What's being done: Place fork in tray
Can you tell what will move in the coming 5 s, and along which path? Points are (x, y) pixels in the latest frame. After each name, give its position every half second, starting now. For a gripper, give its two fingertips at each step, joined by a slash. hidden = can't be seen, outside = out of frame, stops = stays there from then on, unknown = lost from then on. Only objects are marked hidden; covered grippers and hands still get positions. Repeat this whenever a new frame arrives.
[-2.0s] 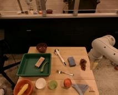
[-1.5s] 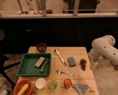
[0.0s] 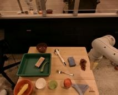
robot's right gripper: (91, 69)/(88, 56) (91, 69)/(88, 56) (91, 69)/(88, 56) (88, 70)/(85, 57) (83, 72)/(80, 59) (80, 75)/(77, 62) (75, 77)/(73, 64) (72, 79)/(71, 66) (71, 79)/(70, 66) (70, 79)/(70, 67) (67, 79)/(67, 68)

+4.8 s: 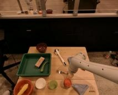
silver metal fork: (65, 73) (65, 73) (65, 73) (65, 73) (65, 73) (65, 74) (65, 73) (64, 72) (62, 70) (58, 69) (54, 68)
robot's right gripper: (68, 80)/(69, 67) (65, 78)/(65, 70) (64, 77)/(64, 70) (63, 77)/(64, 70) (63, 75)/(64, 71) (64, 73)/(64, 73) (64, 73)/(64, 72) (63, 72)/(63, 71) (61, 70)/(61, 69) (57, 68)/(57, 67) (53, 68)/(53, 67)

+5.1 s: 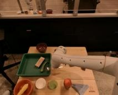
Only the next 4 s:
silver metal fork: (54, 68) (49, 68) (43, 68) (39, 68) (38, 68) (39, 66) stops
robot's right gripper: (52, 68)/(52, 67) (47, 68)/(47, 67) (42, 69)/(41, 68) (38, 69)/(37, 68) (36, 68)/(36, 68) (37, 66)/(36, 66) stops

